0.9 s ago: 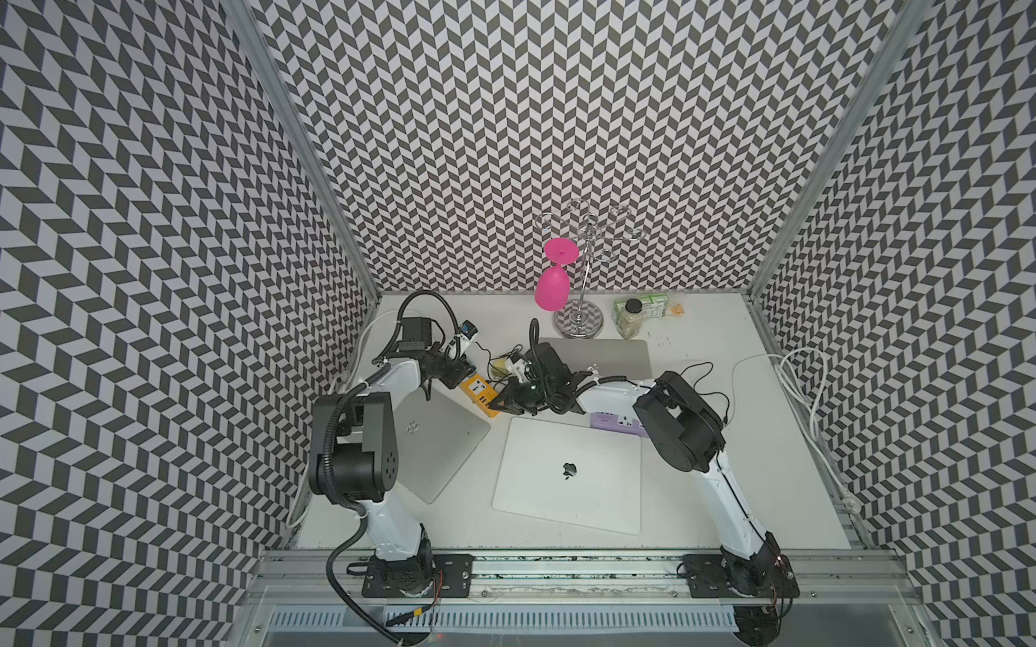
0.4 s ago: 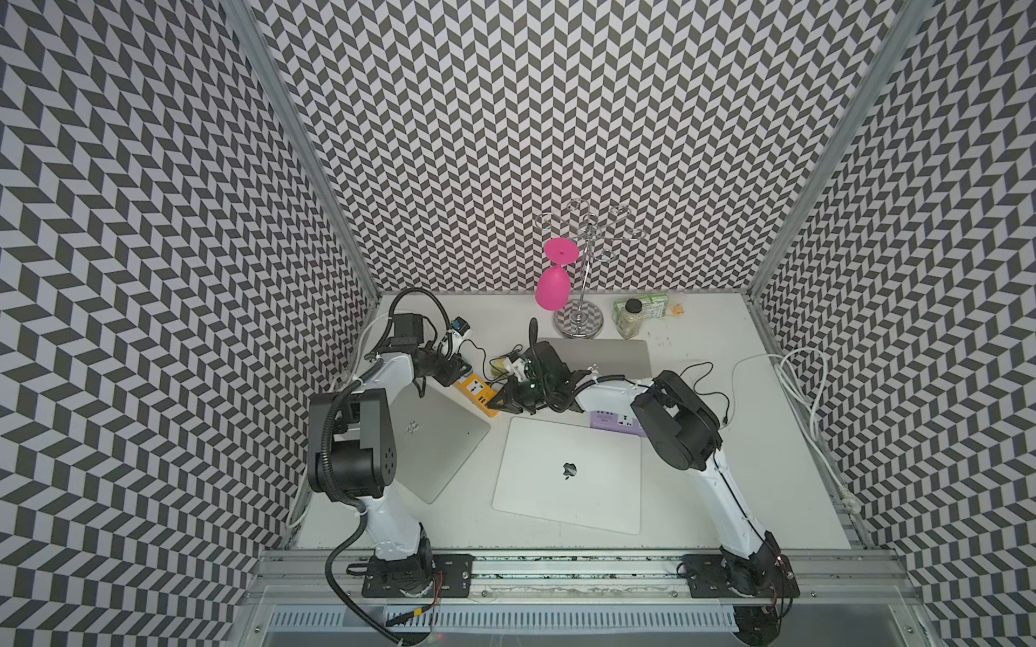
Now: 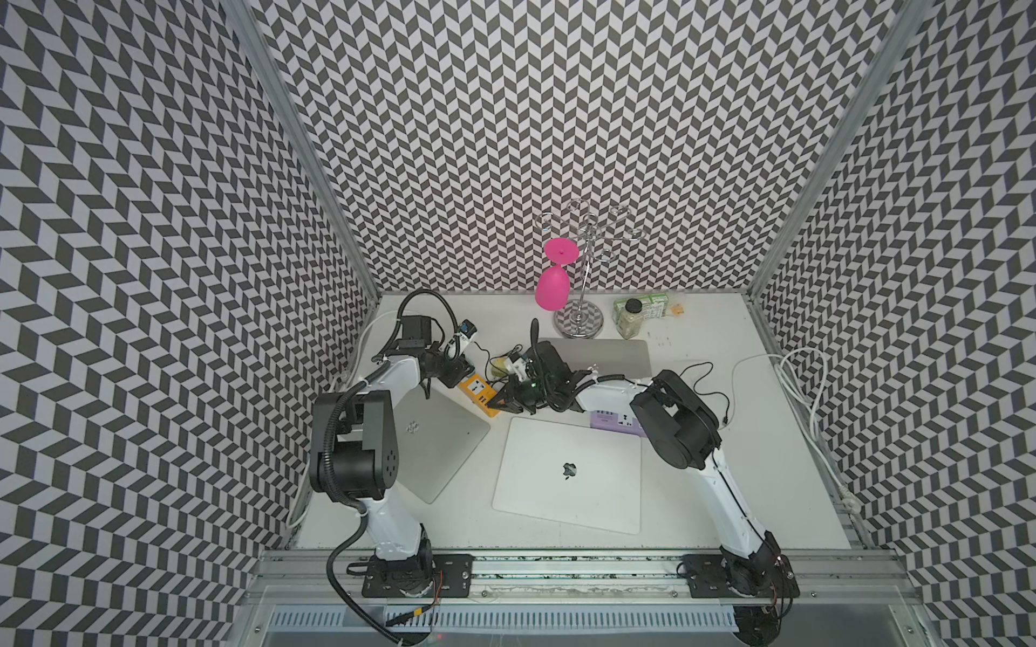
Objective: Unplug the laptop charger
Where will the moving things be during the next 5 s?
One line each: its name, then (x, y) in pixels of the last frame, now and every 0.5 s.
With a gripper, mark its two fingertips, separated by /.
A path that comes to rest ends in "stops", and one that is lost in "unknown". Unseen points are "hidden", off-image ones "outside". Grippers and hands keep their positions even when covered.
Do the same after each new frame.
teal charger plug: (461, 370) (456, 362) (458, 348) (459, 338) (464, 341) (465, 348) stops
left gripper: (456, 378)/(473, 367) (453, 370)/(469, 359) (455, 356)/(471, 346) (456, 347)/(471, 339) (458, 348)/(474, 344) (457, 348)/(474, 347) (456, 346)/(474, 346) (459, 347)/(477, 346) (467, 346)/(479, 337) (476, 345)/(481, 325) (442, 317)/(437, 288)
right gripper: (487, 404)/(492, 400) (487, 404)/(492, 400) (487, 404)/(492, 400) (484, 387)/(489, 382) (518, 377)/(521, 372) (526, 382)/(529, 377) (526, 385)/(529, 380) (527, 388)/(531, 383) (530, 385)/(533, 380) (533, 382)/(536, 377) (575, 364)/(559, 348)

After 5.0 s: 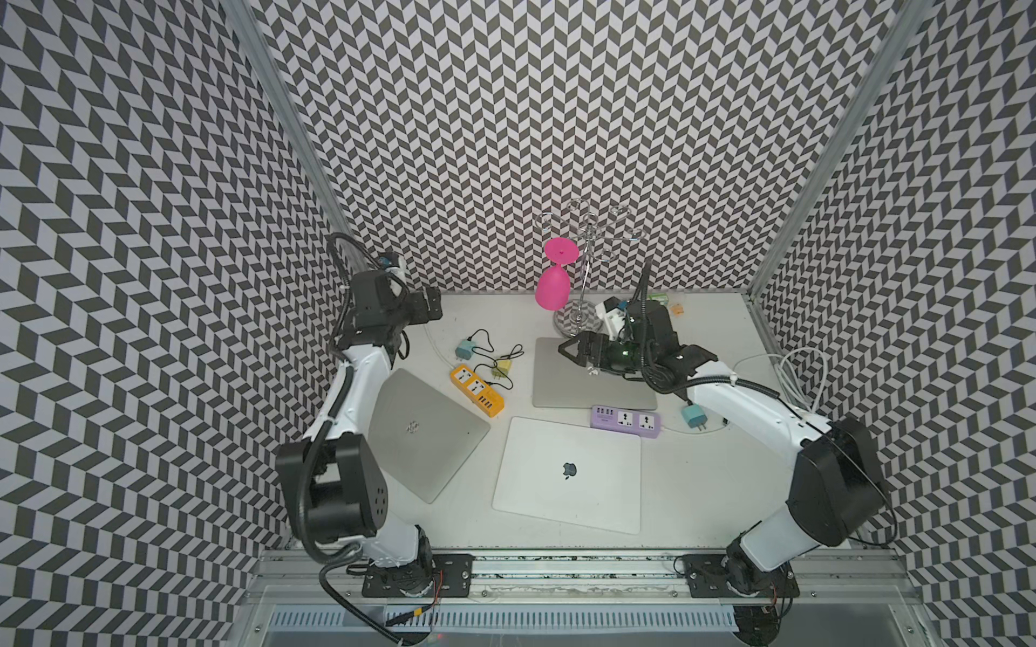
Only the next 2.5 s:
left gripper: (442, 317)/(437, 288) (441, 372)/(433, 333) (447, 401)/(440, 361) (456, 413)/(454, 374) (466, 411)/(463, 372) (467, 409)/(465, 372)
right gripper: (575, 364)/(559, 348) (636, 382)/(633, 351) (670, 398)/(679, 363) (681, 406)/(692, 372) (683, 414)/(694, 378) (680, 422)/(691, 388)

